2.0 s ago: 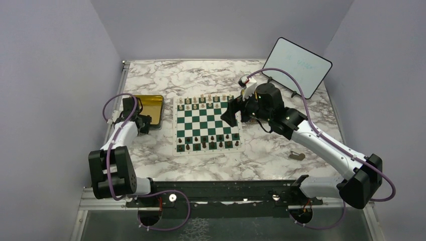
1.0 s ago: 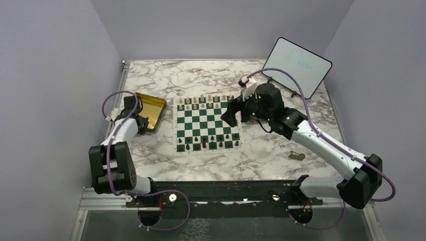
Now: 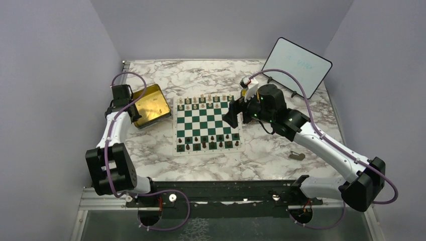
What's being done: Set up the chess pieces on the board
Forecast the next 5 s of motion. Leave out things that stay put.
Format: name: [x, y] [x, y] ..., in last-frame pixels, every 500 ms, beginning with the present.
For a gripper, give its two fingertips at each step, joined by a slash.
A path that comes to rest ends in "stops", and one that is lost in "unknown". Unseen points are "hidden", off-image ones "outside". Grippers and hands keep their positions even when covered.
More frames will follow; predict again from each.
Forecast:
cream chess pawn: [160, 111] hidden [158, 122] [139, 120] hidden hidden hidden [138, 117] [138, 117] [138, 117] hidden
robot's left gripper: [133, 119]/[133, 119] [132, 118]/[132, 118] [132, 117]/[132, 117] [132, 120]/[132, 120] [133, 120]/[136, 120] [124, 114]/[143, 112] [115, 110]/[134, 104] [103, 113]/[120, 101] [109, 114]/[115, 106] [138, 111]/[140, 107] [139, 117]/[140, 113]
robot's right gripper: [223, 118]/[238, 107] [224, 120]/[239, 109] [225, 121]/[240, 111] [226, 121]/[241, 111] [227, 120]/[242, 110] [227, 123]/[242, 114] stops

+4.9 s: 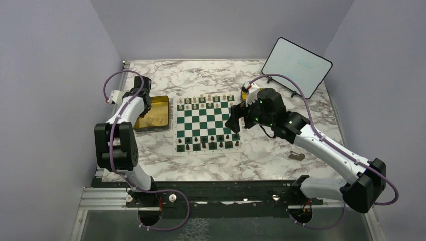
robot's left gripper: [138, 114]/[139, 110] [140, 120]/[141, 115] [139, 118]/[141, 115] [139, 116]/[140, 115] [139, 108]/[139, 108] [146, 93]/[146, 93] [177, 95]/[177, 95] [209, 118]/[209, 118] [214, 125]/[214, 125] [215, 127]/[215, 127] [213, 124]/[215, 124]
robot's right gripper: [225, 123]/[241, 114] [226, 123]/[241, 114] [227, 123]/[242, 114] [229, 122]/[245, 113] [229, 122]/[245, 113] [230, 121]/[246, 114] [232, 128]/[240, 118] [224, 125]/[226, 114] [218, 126]/[218, 114] [215, 128]/[214, 124] [215, 128]/[215, 125]

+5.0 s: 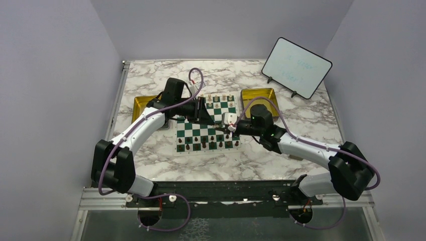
robot's left gripper: [213, 123]/[215, 123] [212, 117]/[216, 117] [213, 117]/[216, 117] [215, 118]/[215, 118] [219, 115]/[221, 115] [222, 116]/[222, 116] [222, 102]/[222, 102] [222, 101]/[222, 101] [225, 105]/[225, 105] stops
robot's right gripper: [215, 128]/[215, 125] [213, 121]/[214, 119] [214, 119]/[215, 116] [215, 118]/[216, 116] [219, 117]/[220, 114] [220, 120]/[223, 115] [226, 125]/[238, 109] [237, 129]/[252, 114] [242, 125]/[259, 113] stops

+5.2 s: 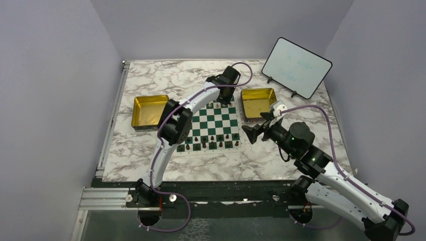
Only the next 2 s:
robot's left gripper: [224, 104]/[224, 104] [223, 104]/[226, 105] [224, 86]/[232, 88] [202, 98]/[221, 102] [187, 117]/[205, 119]
robot's right gripper: [243, 125]/[260, 113] [243, 125]/[260, 113] [245, 123]/[263, 116] [246, 120]/[265, 120] [247, 119]/[265, 120]

